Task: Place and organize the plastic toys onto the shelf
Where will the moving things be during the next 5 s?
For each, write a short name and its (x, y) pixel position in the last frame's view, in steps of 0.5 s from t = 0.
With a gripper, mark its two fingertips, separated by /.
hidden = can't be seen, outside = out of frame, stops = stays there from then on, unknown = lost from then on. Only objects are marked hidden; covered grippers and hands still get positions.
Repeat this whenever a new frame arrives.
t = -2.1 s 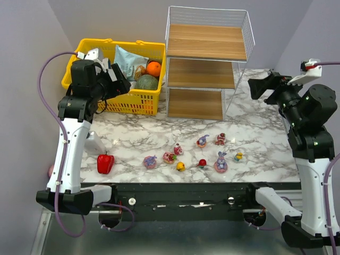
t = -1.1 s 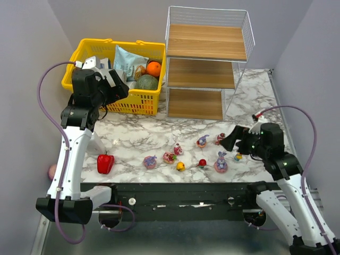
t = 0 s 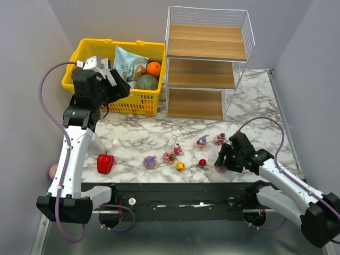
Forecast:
purple bunny toy on pink donut: (220, 163) (220, 163) (219, 143) (218, 123) (217, 105) hidden hidden hidden hidden (217, 75) (217, 75)
robot's right gripper: (216, 164)/(228, 168) (216, 164)/(228, 169) (216, 161)/(225, 164) (215, 133)/(225, 136) (213, 98)/(224, 101) (213, 85)/(225, 87) (213, 78)/(224, 80) (212, 75)/(224, 78) (212, 77)/(225, 80) (211, 77)/(227, 81) (211, 83)/(229, 86)

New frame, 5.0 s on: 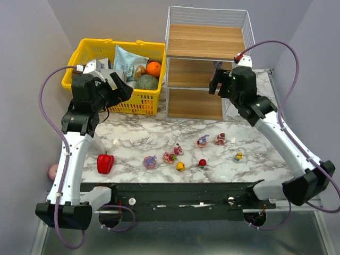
robot's left gripper: (115, 94)/(131, 88) (117, 100)/(133, 94) (120, 104)/(135, 98) stops
robot's right gripper: (211, 83)/(229, 86) (202, 125)/(217, 122) (197, 149)/(210, 145) (195, 147)/(207, 144) (194, 145)/(205, 141) (196, 139)/(205, 138) (196, 111)/(207, 112) (195, 96)/(207, 97) (199, 84)/(211, 87) (198, 81)/(210, 84) (198, 79)/(209, 82)

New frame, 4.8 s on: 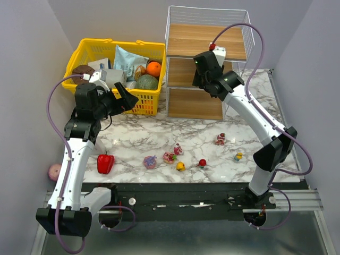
robot's left gripper: (122, 103)/(137, 98) (122, 103)/(137, 98) (122, 103)/(137, 98) (122, 103)/(137, 98) (122, 103)/(137, 98) (122, 105)/(137, 101) (124, 119)/(139, 115) (144, 152)/(161, 151) (147, 162)/(165, 160) (145, 165)/(159, 161) (146, 161)/(158, 158)
robot's right gripper: (198, 80)/(210, 83) (196, 78)/(207, 80) (195, 76)/(206, 78) (193, 75)/(207, 79) (189, 76)/(207, 80) (191, 80)/(209, 84) (206, 83)/(224, 86) (206, 106)/(224, 109) (209, 113)/(227, 114) (209, 115)/(227, 115) (210, 118)/(228, 117)

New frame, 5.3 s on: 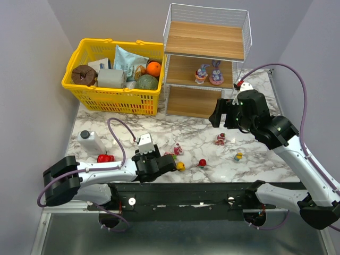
small purple bunny toy on pink cake: hidden hidden hidden hidden hidden (169, 109) (185, 83) (183, 78) (182, 76) hidden hidden
robot's left gripper: (148, 159)/(157, 156) (149, 158)/(157, 156) (148, 156)/(155, 154) (151, 155)/(152, 155) (154, 146)/(156, 146) (170, 103)/(172, 103) (187, 76)/(189, 76) (186, 73)/(187, 74) (184, 69)/(186, 69) (179, 66)/(190, 69) (179, 71)/(186, 72)
robot's right gripper: (211, 118)/(229, 117) (211, 118)/(229, 117) (211, 117)/(229, 117) (212, 117)/(230, 117) (213, 117)/(231, 117) (218, 114)/(237, 115) (223, 111)/(242, 112) (226, 110)/(244, 113) (226, 110)/(245, 113) (226, 111)/(246, 114) (227, 113)/(246, 115)

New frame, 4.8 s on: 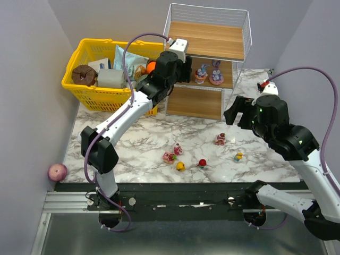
small red and green figurine: (202, 164) (202, 164) (202, 164) (202, 164) (202, 164) (202, 164) (202, 164) hidden hidden (201, 122) (200, 122)
robot's left gripper: (179, 67)/(190, 69) (179, 77)/(183, 78) (175, 75)/(178, 75) (172, 77)/(176, 77) (157, 84)/(172, 84) (146, 106)/(164, 107) (146, 108)/(164, 110) (149, 107)/(167, 109) (159, 106)/(175, 113) (183, 107)/(192, 121) (196, 111)/(201, 127)
robot's right gripper: (226, 112)/(245, 114) (227, 114)/(246, 117) (227, 115)/(246, 118) (227, 116)/(246, 118) (215, 125)/(234, 125) (198, 156)/(212, 154) (194, 162)/(207, 161) (198, 162)/(204, 162) (196, 135)/(203, 135) (200, 116)/(206, 116) (199, 119)/(204, 119)

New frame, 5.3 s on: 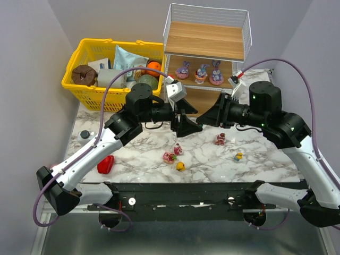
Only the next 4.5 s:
small red and green figurine: (200, 123) (199, 122) hidden (199, 104) (199, 99) (200, 95) (201, 92) (207, 78) (217, 55) hidden
robot's left gripper: (198, 112)/(203, 128) (203, 117)/(206, 129) (202, 118)/(205, 122) (202, 110)/(205, 112) (203, 102)/(206, 104) (205, 100)/(209, 102) (206, 97)/(209, 99) (198, 94)/(214, 102) (178, 99)/(196, 105) (170, 102)/(188, 107)
robot's right gripper: (197, 119)/(202, 120) (197, 119)/(202, 120) (197, 115)/(203, 116) (199, 102)/(208, 105) (201, 90)/(206, 91) (198, 90)/(208, 92) (202, 87)/(207, 89) (205, 69)/(212, 72) (221, 42)/(231, 41) (227, 38)/(236, 38)

